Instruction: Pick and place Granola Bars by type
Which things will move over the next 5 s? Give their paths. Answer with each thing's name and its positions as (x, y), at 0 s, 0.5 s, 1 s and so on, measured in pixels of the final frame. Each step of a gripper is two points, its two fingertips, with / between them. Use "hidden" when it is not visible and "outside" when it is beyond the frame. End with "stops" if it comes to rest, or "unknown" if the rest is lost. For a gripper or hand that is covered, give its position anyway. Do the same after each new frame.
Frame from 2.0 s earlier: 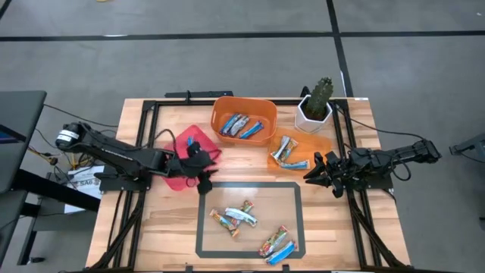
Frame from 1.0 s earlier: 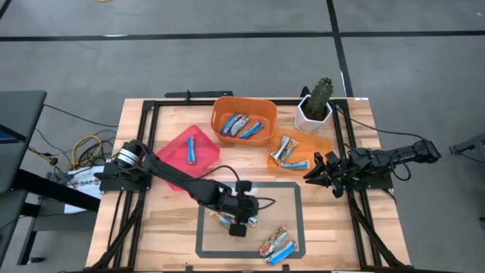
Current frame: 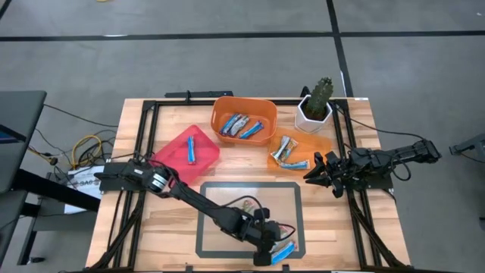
robot's left gripper: (275, 238)/(275, 245) (275, 236)/(275, 242) (273, 240)/(273, 247) (270, 241)/(271, 252) (260, 226)/(260, 238) (248, 215)/(246, 226) (244, 212)/(243, 222) (243, 214)/(242, 221) (244, 216)/(244, 217) (262, 190)/(263, 191) (278, 156)/(279, 156)

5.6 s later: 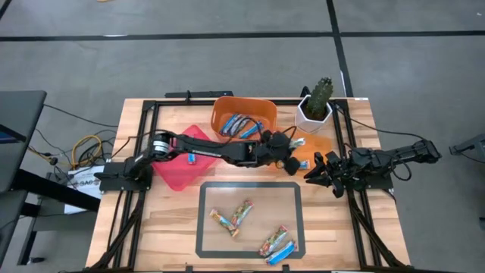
white and blue granola bar: (292, 147) (290, 149) (289, 150) (289, 154) (290, 158) stops
robot's left gripper: (293, 147)/(294, 147) (290, 150)/(290, 150) (288, 150)/(289, 151) (288, 150)/(291, 153) (290, 147)/(295, 154) (279, 157)/(282, 166) (255, 192)/(256, 201) (234, 206)/(234, 216) (226, 216)/(222, 225) stops

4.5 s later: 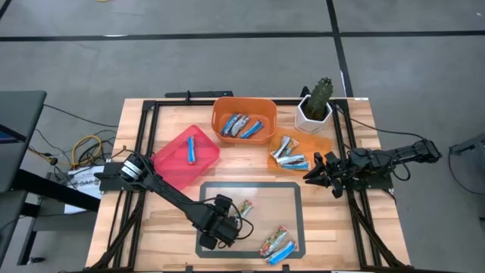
robot's left gripper: (223, 217)/(219, 226) (224, 217)/(221, 225) (222, 218)/(221, 220) (244, 192)/(244, 194) (273, 152)/(274, 154) (287, 151)/(289, 152) (287, 153)/(288, 155) (285, 150)/(289, 156) (287, 161)/(289, 170) (256, 174)/(256, 184) (225, 181)/(224, 191)

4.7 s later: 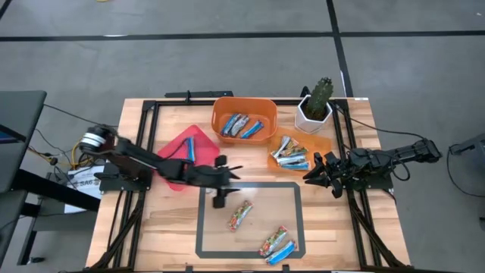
robot's left gripper: (242, 178)/(242, 188) (217, 180)/(216, 190) (206, 175)/(205, 185) (203, 167)/(203, 176) (199, 153)/(200, 163) (191, 151)/(192, 160) stops
robot's right gripper: (305, 182)/(303, 179) (305, 182)/(303, 179) (305, 182)/(303, 179) (305, 182)/(303, 179) (305, 182)/(303, 179) (305, 182)/(303, 179) (305, 182)/(303, 179) (305, 182)/(303, 179) (305, 182)/(303, 179) (305, 179)/(303, 177) (291, 186)/(290, 182)

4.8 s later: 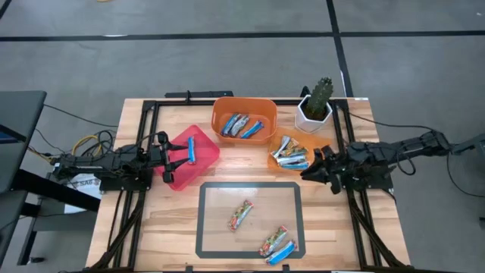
green and red granola bar: (241, 215) (241, 215) (241, 215) (241, 215) (241, 215) (241, 216) (239, 215) (228, 210) (210, 194) (196, 171) (201, 134)
robot's right gripper: (301, 178)/(300, 175) (274, 197)/(273, 192) (258, 210)/(253, 199) (248, 214)/(241, 206) (251, 211)/(244, 203) (247, 211)/(240, 204) (246, 211)/(243, 208) (238, 209)/(236, 206) (214, 196)/(214, 193) (198, 174)/(198, 170) (202, 142)/(203, 140)

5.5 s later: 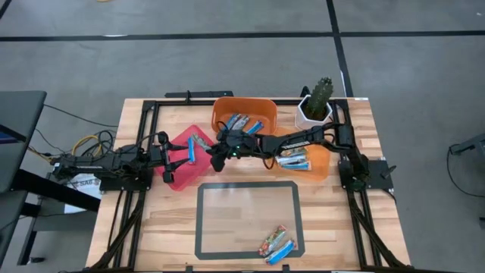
green and red granola bar: (202, 143) (202, 142) (199, 147) (199, 157) stops
robot's right gripper: (207, 151)/(208, 149) (208, 149)/(209, 147) (203, 154)/(204, 152) (201, 154)/(205, 149) (201, 158)/(205, 150) (222, 177)/(223, 168) (254, 207)/(251, 198) (275, 232)/(270, 224) (280, 240)/(275, 231) (280, 240)/(275, 231) (276, 237)/(273, 232)

